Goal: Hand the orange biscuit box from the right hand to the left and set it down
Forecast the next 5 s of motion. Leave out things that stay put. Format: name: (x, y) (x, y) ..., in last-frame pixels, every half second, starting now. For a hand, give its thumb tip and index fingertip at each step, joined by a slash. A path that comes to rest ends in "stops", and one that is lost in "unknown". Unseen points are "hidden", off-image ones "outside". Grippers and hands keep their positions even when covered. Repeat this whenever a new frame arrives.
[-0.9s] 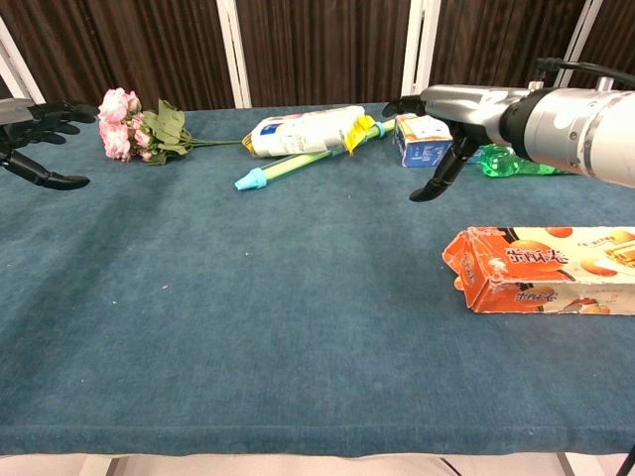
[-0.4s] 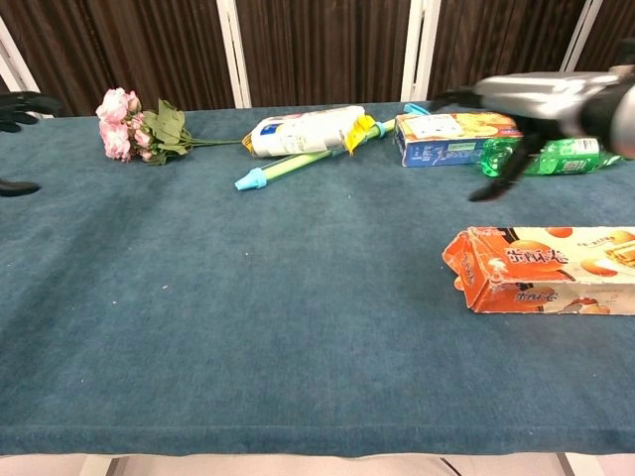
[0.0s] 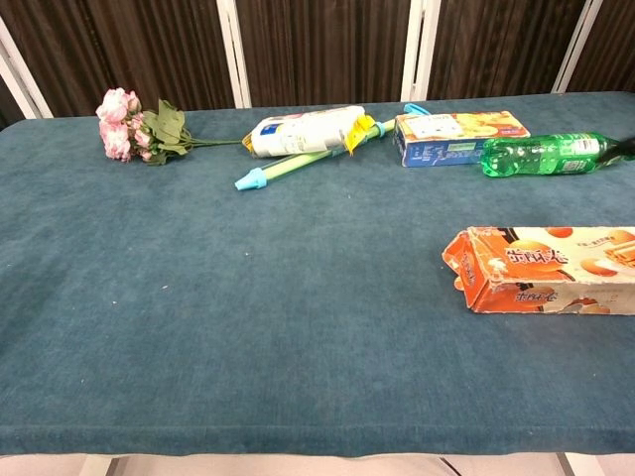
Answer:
orange biscuit box: (577, 270) (577, 271) (571, 264) (454, 217) (279, 177) (167, 179) (146, 182) (138, 170) (83, 235) (47, 279) (42, 286)
left robot hand: outside outside outside (0, 273)/(67, 138) (61, 253)/(122, 118) (73, 238)/(126, 112) (88, 225)/(125, 108) (81, 209)/(102, 123) (31, 274)/(51, 198) (0, 312)/(20, 243) outside
right robot hand: (595, 162)/(607, 142) (627, 269)/(596, 207) (633, 296)/(596, 220) (530, 250)/(493, 165) (362, 202)/(322, 113) (254, 210)/(222, 118) (234, 218)/(206, 123) (224, 204)/(196, 107) (343, 164)/(302, 51) (458, 145)/(402, 21) (524, 154)/(458, 26)

